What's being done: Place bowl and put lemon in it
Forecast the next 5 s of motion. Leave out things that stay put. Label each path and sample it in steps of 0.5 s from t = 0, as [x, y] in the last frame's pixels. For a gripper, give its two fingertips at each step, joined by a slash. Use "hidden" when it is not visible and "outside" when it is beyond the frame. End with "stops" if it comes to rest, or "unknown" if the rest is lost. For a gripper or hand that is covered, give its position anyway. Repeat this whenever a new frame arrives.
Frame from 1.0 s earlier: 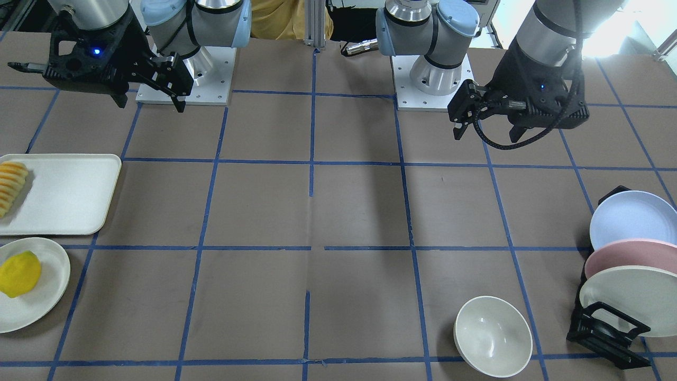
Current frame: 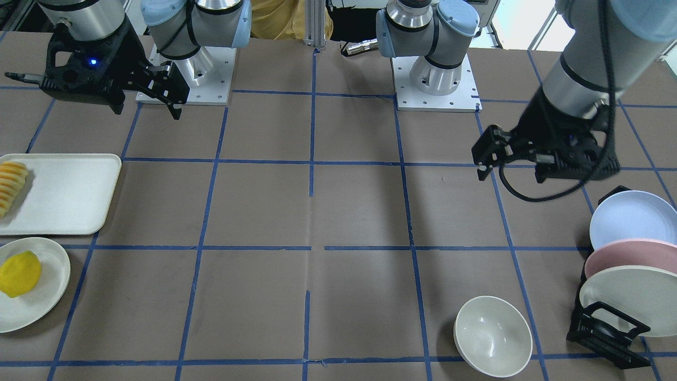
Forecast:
white bowl: [493, 337] [493, 337] [493, 337] [493, 337] [493, 337] [491, 330] [432, 302] [361, 268] [331, 252] [324, 245] [317, 238]
yellow lemon: [19, 274] [19, 274] [19, 274] [19, 274] [19, 274] [19, 274] [17, 265] [16, 255] [54, 243] [115, 230] [177, 217]
robot's left gripper: [534, 179]/[481, 177] [563, 279]/[516, 277] [554, 331]/[510, 327] [541, 337]/[502, 335] [523, 335]/[507, 334] [517, 331]/[517, 331] [487, 311]/[487, 311] [394, 268]/[394, 268] [350, 241]/[350, 241] [340, 235]/[340, 235] [374, 234]/[344, 237]
robot's right gripper: [178, 117]/[125, 111] [132, 148]/[80, 139] [74, 202]/[24, 195] [46, 238]/outside [41, 258]/outside [39, 268]/outside [40, 271]/outside [31, 264]/[1, 265] [43, 216]/[14, 213] [134, 204]/[105, 199] [194, 204]/[165, 201]

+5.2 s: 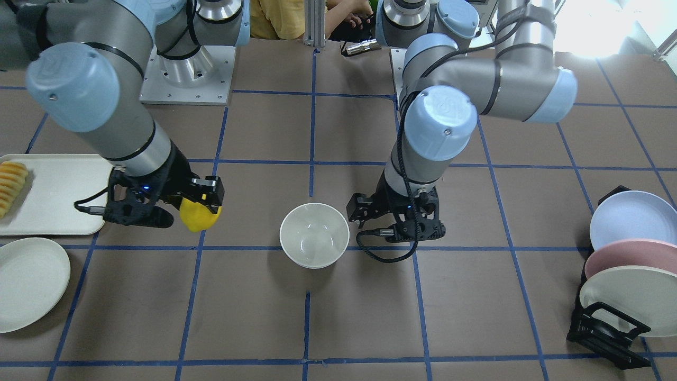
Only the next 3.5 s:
yellow lemon: [199, 213] [255, 225] [307, 236] [314, 239] stops
robot's left gripper: [404, 220]/[361, 223] [467, 189]/[417, 186] [481, 177]/[430, 174] [483, 177]/[433, 174] [480, 175]/[429, 172] [479, 158]/[429, 155] [482, 152]/[431, 148] [480, 151]/[429, 147]
robot's right gripper: [215, 208]/[186, 206] [289, 228]/[261, 227] [319, 231]/[293, 232] [326, 229]/[302, 231] [330, 236]/[301, 239] [311, 228]/[269, 229] [217, 184]/[169, 179] [176, 128]/[124, 121]

